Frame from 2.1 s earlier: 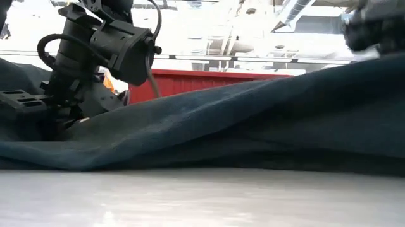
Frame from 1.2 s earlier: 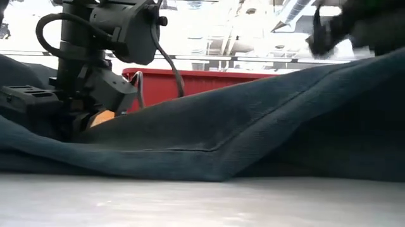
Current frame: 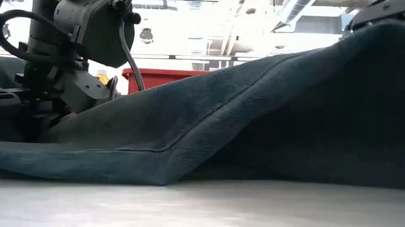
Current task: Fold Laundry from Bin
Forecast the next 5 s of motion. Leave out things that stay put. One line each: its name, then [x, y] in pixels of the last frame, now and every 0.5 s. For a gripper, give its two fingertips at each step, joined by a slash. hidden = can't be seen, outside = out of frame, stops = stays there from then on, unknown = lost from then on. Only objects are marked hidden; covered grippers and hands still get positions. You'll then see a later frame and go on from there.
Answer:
blue denim jeans: [215, 121] [214, 120] [213, 120] [213, 120] [213, 120] [212, 119] [213, 117] [214, 115] [216, 113] stops
robot's left gripper: [31, 153]/[29, 154] [27, 153]/[25, 154] [26, 153]/[23, 153] [27, 153]/[25, 153] [28, 153]/[26, 153] [23, 151]/[21, 152] [23, 152]/[20, 152] [23, 150]/[20, 150] [22, 148]/[20, 148] [28, 150]/[26, 151] [30, 151]/[28, 151]
robot's right gripper: [387, 134]/[394, 140] outside outside outside outside outside outside outside outside outside outside

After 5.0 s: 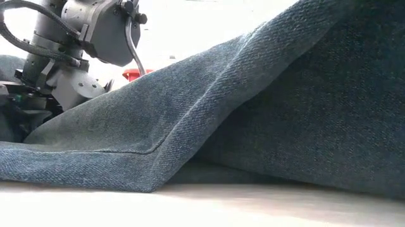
blue denim jeans: [216, 112] [221, 118] [223, 133] [221, 142] [220, 144] [218, 146] [218, 147] [212, 147] [204, 141] [194, 126] [191, 124]
robot's left gripper: [30, 151]/[28, 151] [29, 151]/[27, 151] [61, 127]/[59, 127] [64, 126]/[63, 126] [63, 126]/[60, 126] [59, 126]/[56, 126] [53, 126]/[50, 126] [70, 123]/[66, 124] [147, 71]/[143, 69] [173, 75]/[166, 67] [328, 143]/[339, 139]

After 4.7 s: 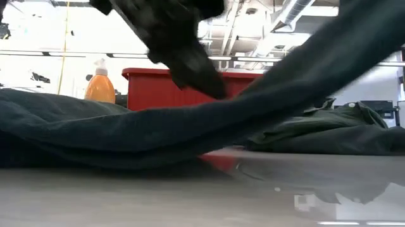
blue denim jeans: [190, 120] [192, 126] [195, 133] [204, 137] [216, 139] [224, 137] [210, 125] [191, 115] [187, 113] [184, 112] [182, 113]
robot's left gripper: [222, 95]/[220, 88] outside [360, 117]/[362, 116] outside [337, 107]/[342, 106] [165, 20]/[162, 18] outside outside outside [134, 20]/[124, 3] outside
robot's right gripper: outside outside outside outside outside outside outside outside/[138, 23] outside [333, 22]/[332, 50] [362, 135]/[356, 142]

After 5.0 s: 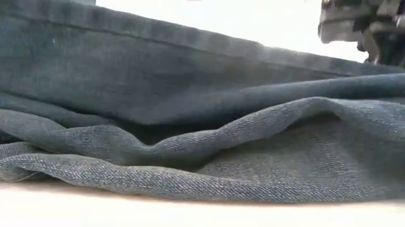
blue denim jeans: [182, 113] [182, 113] [182, 113] [184, 114] [185, 115] [185, 115] [181, 114] [185, 119] [189, 124] stops
robot's left gripper: outside [24, 67]/[14, 63] [112, 41]/[107, 32] [238, 28]/[238, 15] [336, 78]/[345, 70] [345, 113]/[366, 105] [349, 125]/[351, 124] [327, 125]/[327, 125] [318, 126]/[318, 126] [304, 131]/[304, 131] [304, 132]/[304, 132]
robot's right gripper: [362, 135]/[356, 142] [344, 69]/[341, 89] outside outside outside outside outside outside outside outside outside

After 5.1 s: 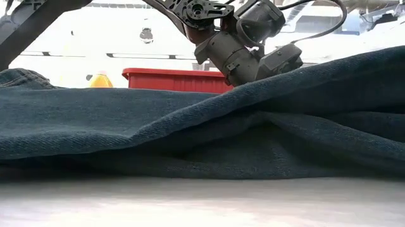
blue denim jeans: [189, 126] [186, 125] [184, 123] [180, 116] [180, 125] [180, 125] [180, 125] [180, 125] [180, 124] [178, 119] [181, 122]
robot's left gripper: [303, 132]/[303, 132] [301, 134]/[301, 134] [296, 135]/[296, 135] [296, 135]/[296, 135] [289, 137]/[291, 135] [222, 61]/[220, 47] [94, 82]/[88, 76] [73, 111]/[61, 109] [65, 94]/[65, 94] [94, 56]/[94, 56] [108, 86]/[108, 86]
robot's right gripper: outside outside outside outside outside outside [342, 60]/[342, 66] [308, 58]/[309, 65] [304, 61]/[305, 67] [303, 62]/[304, 68] [364, 59]/[357, 72]

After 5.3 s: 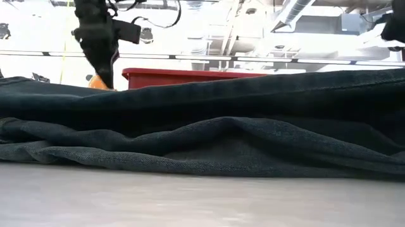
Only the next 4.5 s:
blue denim jeans: [182, 125] [186, 128] [189, 132] [193, 135] [193, 134] [193, 134] [197, 125] [199, 130] [199, 136] [199, 136]
robot's left gripper: [111, 89]/[110, 88] [86, 51]/[69, 43] [54, 119]/[40, 123] [39, 123]/[23, 127] [36, 125]/[18, 128] [34, 125]/[17, 128] [17, 137]/[0, 140] [28, 118]/[16, 118] [189, 25]/[191, 12] [312, 56]/[319, 48]
robot's right gripper: [396, 28]/[385, 48] outside outside outside [371, 120]/[392, 143] [335, 134]/[343, 142] [336, 75]/[337, 78] [345, 106]/[350, 110] outside outside

